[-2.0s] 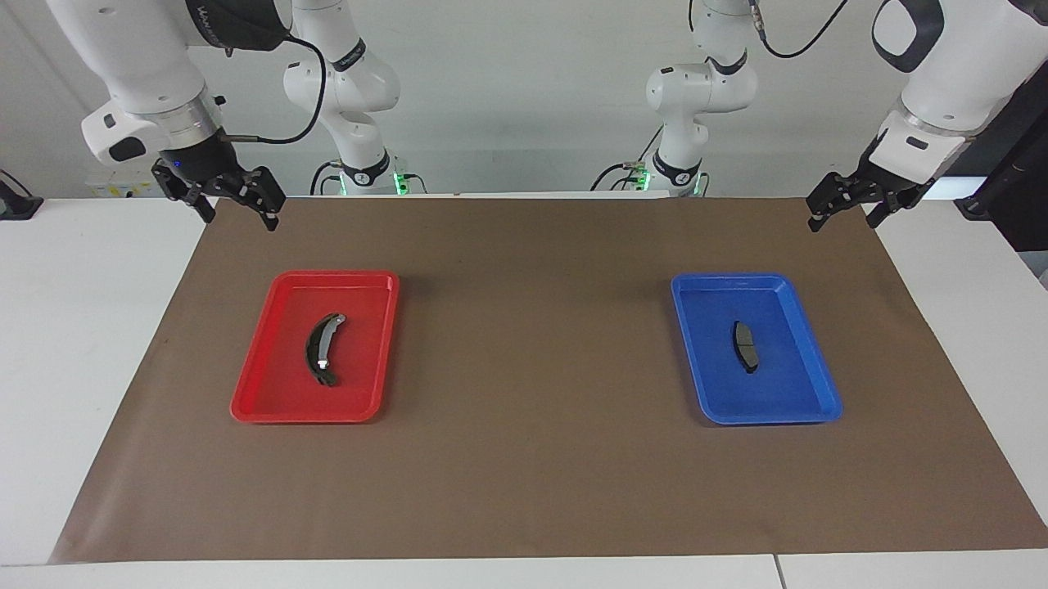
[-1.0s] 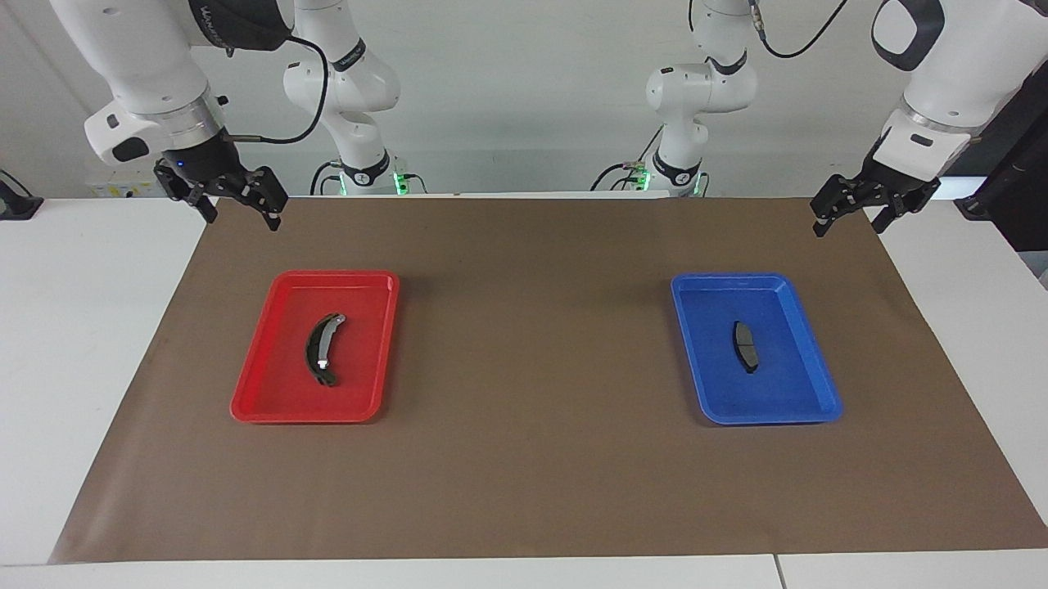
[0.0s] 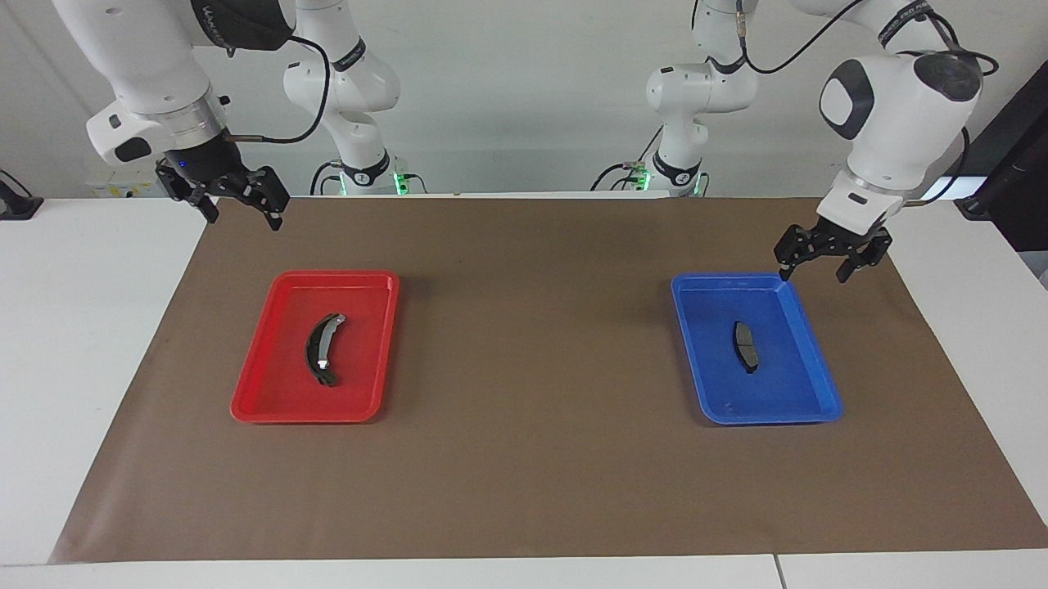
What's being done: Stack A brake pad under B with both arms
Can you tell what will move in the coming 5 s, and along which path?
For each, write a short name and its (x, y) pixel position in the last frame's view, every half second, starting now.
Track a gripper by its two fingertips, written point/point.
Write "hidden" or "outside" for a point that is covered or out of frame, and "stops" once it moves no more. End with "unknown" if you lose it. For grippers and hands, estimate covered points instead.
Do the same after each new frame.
small dark brake pad: (745, 345) (745, 345) (745, 345) (745, 345) (733, 343) (684, 338) (604, 339) (563, 345) stops
robot's left gripper: (789, 275)/(842, 275) (751, 321)/(799, 323) (734, 336)/(778, 337) (728, 342)/(764, 343) (732, 338)/(750, 339) (673, 335)/(692, 334) (576, 339)/(594, 336) (550, 342)/(567, 340) (544, 341)/(573, 339) (577, 335)/(621, 332) (683, 323)/(730, 319)
robot's right gripper: (215, 219)/(275, 226) (215, 219)/(275, 226) (216, 219)/(275, 226) (216, 219)/(275, 226) (216, 219)/(275, 226) (216, 219)/(275, 226) (214, 219)/(273, 226) (215, 220)/(274, 227) (218, 227)/(277, 234) (242, 279)/(297, 281) (278, 333)/(327, 332)

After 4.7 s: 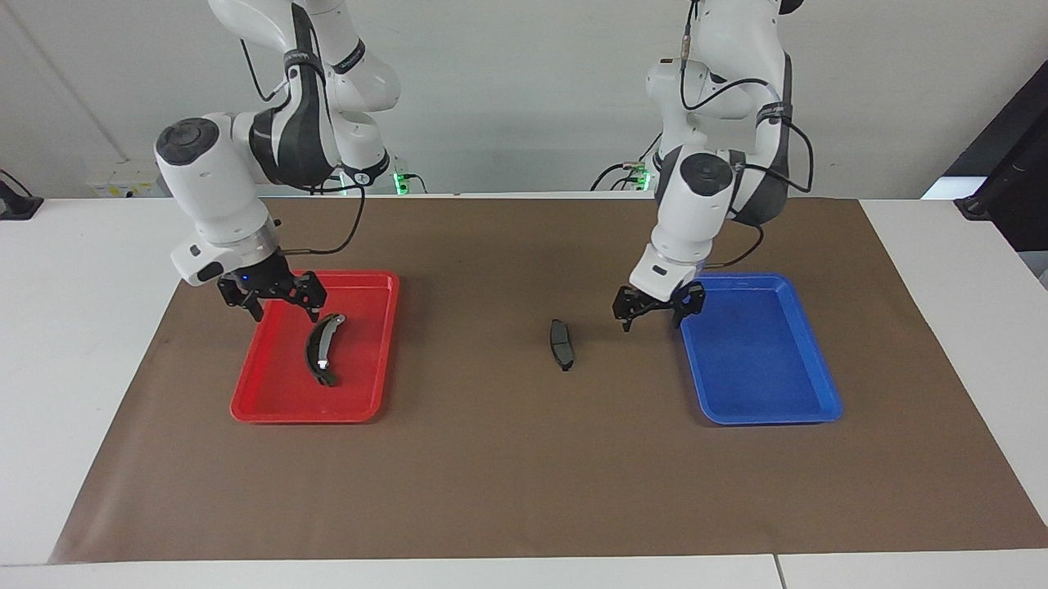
curved brake shoe: (324, 349) (324, 349) (324, 349) (324, 349) (327, 346) (347, 343) (404, 348) (483, 353) (530, 346) (552, 342) (555, 347)
robot's left gripper: (627, 328)/(672, 324) (725, 303)/(772, 299) (794, 255)/(846, 254) (811, 231)/(867, 230) stops
robot's right gripper: (260, 315)/(312, 316) (287, 339)/(334, 336) (298, 355)/(343, 351) (299, 353)/(342, 348) (313, 350)/(334, 348) (317, 346)/(338, 343) (385, 348)/(408, 345) (468, 363)/(490, 360) (515, 349)/(536, 347) (533, 348)/(553, 345) (535, 356)/(555, 353)

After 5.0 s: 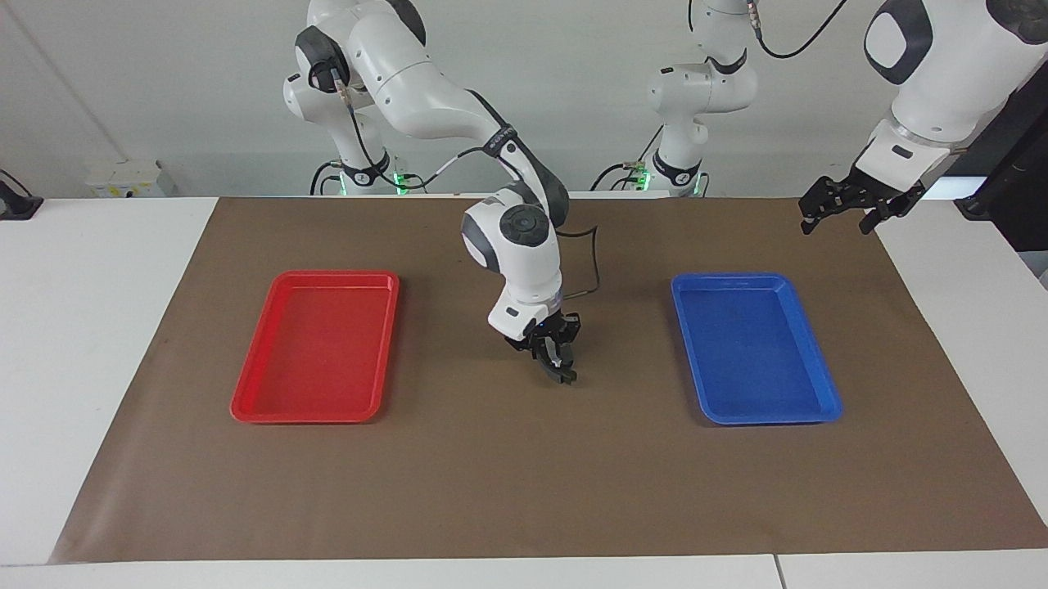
robot's right gripper: (535, 356)/(555, 353) (536, 356)/(556, 353) (537, 357)/(556, 353) (532, 358)/(567, 352) (500, 354)/(548, 349) (332, 351)/(388, 353) (249, 283)/(307, 292) (223, 224)/(280, 237) (199, 215)/(255, 227) (215, 210)/(273, 219) (217, 213)/(275, 221)

